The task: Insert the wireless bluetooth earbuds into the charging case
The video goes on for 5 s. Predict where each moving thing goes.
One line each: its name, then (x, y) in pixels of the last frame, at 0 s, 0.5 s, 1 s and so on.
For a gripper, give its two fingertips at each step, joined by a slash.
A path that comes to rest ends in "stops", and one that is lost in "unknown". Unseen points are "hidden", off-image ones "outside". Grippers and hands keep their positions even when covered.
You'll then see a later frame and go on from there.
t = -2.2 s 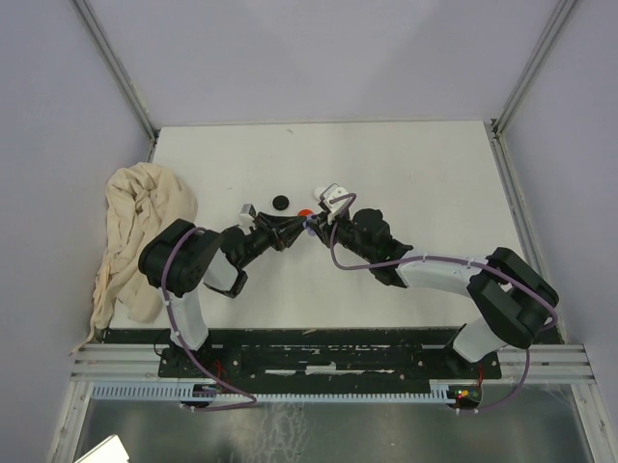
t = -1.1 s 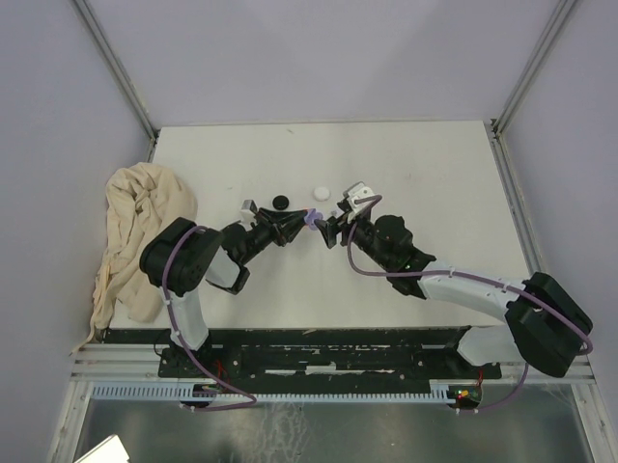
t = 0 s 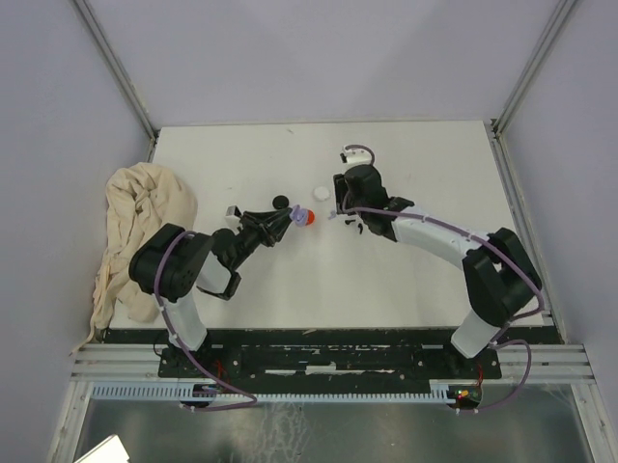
robot's right gripper: (337, 200)/(352, 197) (328, 223)/(342, 221) (327, 214)/(340, 213) (327, 212)/(339, 212) (330, 213)/(342, 212) (328, 214)/(341, 211) (331, 215)/(343, 212) (334, 217)/(347, 213) (332, 219)/(344, 217) (328, 215)/(338, 214) (329, 213)/(337, 212)

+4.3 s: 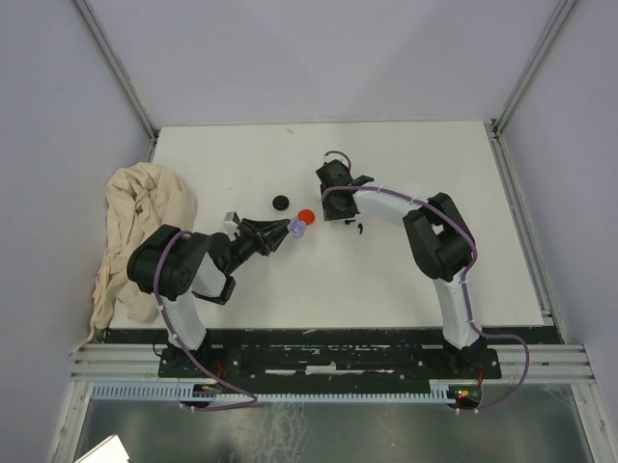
purple charging case: (296, 228) (296, 228) (296, 228) (295, 228) (301, 226) (308, 224) stops
purple earbud: (298, 226) (298, 226) (298, 226) (297, 226) (303, 224) (310, 222) stops
purple earbud: hidden hidden hidden hidden hidden (323, 205) (313, 215) (311, 217) stops
robot's left gripper: (291, 225)/(289, 221) (290, 226)/(289, 221) (290, 226)/(289, 221) (290, 226)/(289, 222) (296, 223)/(295, 219) (303, 221)/(302, 217) (305, 223)/(304, 218) (306, 222)/(305, 217) stops
robot's right gripper: (330, 217)/(341, 216) (329, 214)/(338, 214) (330, 213)/(336, 212) (335, 213)/(338, 212) (338, 199)/(342, 198) (323, 207)/(326, 204) (310, 215)/(313, 212) stops

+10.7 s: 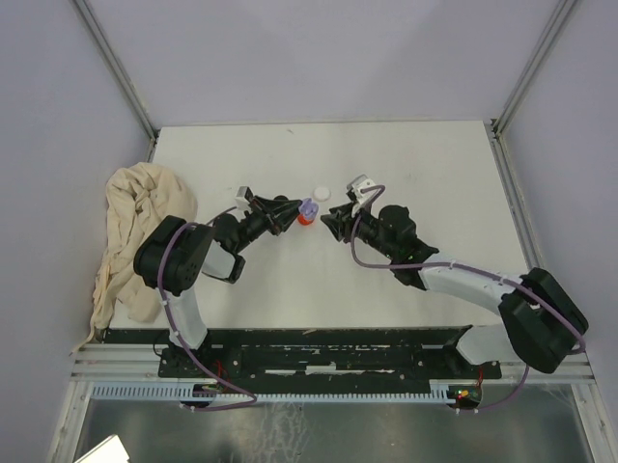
purple charging case: (308, 208) (304, 205) (301, 215) (304, 213) (306, 210) (310, 211) (314, 213) (319, 210) (330, 207) stops
robot's left gripper: (304, 206)/(302, 202) (298, 200)/(297, 196) (297, 210)/(297, 206) (298, 215)/(298, 211) (295, 211)/(295, 207) (306, 212)/(306, 207) (306, 213)/(306, 208) (306, 214)/(306, 209) (322, 208)/(323, 204) (328, 202)/(330, 198) (325, 209)/(331, 202)
robot's right gripper: (321, 217)/(329, 210) (318, 234)/(345, 218) (313, 225)/(342, 210) (321, 216)/(350, 205) (327, 231)/(356, 220) (307, 229)/(334, 215) (310, 224)/(338, 211) (324, 216)/(354, 206) (360, 196)/(392, 193) (358, 207)/(390, 202) (356, 210)/(388, 204)

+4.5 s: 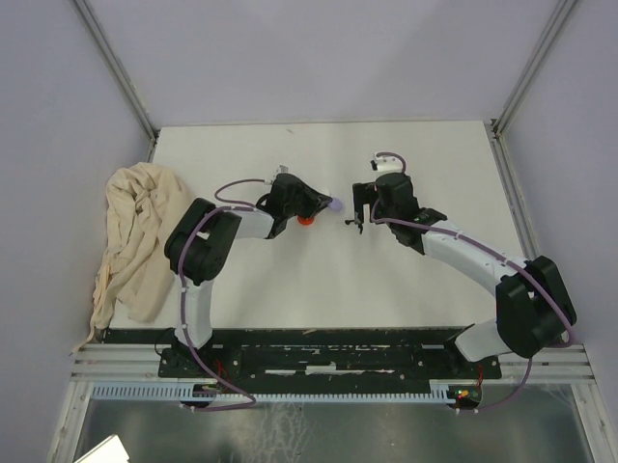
robot's left gripper: (327, 203)/(330, 200) (321, 211)/(331, 201) (290, 188)/(304, 175) (265, 208)/(281, 196) (267, 210)/(283, 198) (284, 211)/(299, 201) (271, 218)/(286, 207) (250, 222)/(261, 207) (248, 224)/(257, 209) stops
robot's right gripper: (358, 208)/(390, 203) (355, 211)/(386, 205) (346, 215)/(375, 209) (344, 217)/(372, 210) (343, 218)/(371, 212) (342, 221)/(370, 214) (330, 212)/(357, 205) (287, 206)/(309, 193) (276, 214)/(296, 199) (274, 213)/(292, 199) (278, 207)/(289, 198)

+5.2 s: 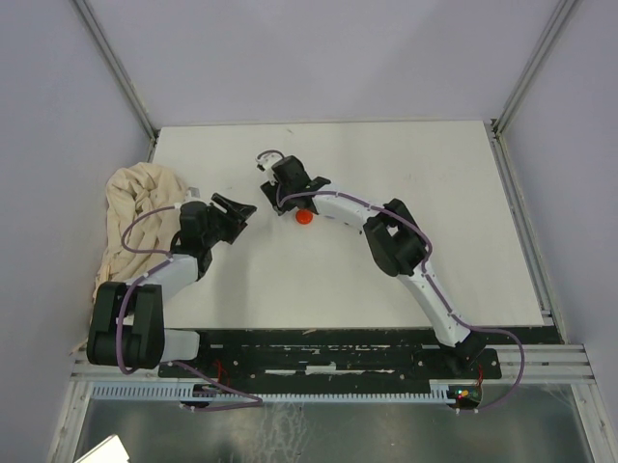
black charging case: hidden (295, 200) (302, 218) (307, 225) (312, 231) (312, 231) (312, 231) (313, 232) (313, 231) (312, 226) (309, 220)
robot's left gripper: (245, 223)/(254, 208) (255, 217)/(262, 204) (278, 223)/(283, 212) (299, 229)/(303, 220) (303, 231)/(306, 224) (304, 230)/(306, 225) (305, 228)/(306, 226) (306, 230)/(307, 227) (307, 228)/(308, 225) (308, 223)/(309, 221) (307, 218)/(308, 215)
robot's right gripper: (277, 206)/(289, 197) (290, 207)/(301, 196) (299, 223)/(308, 210) (306, 237)/(314, 223) (307, 238)/(315, 224) (307, 238)/(315, 224) (307, 238)/(315, 225) (306, 238)/(319, 218) (323, 218)/(348, 200) (321, 228)/(346, 212) (325, 228)/(352, 214)

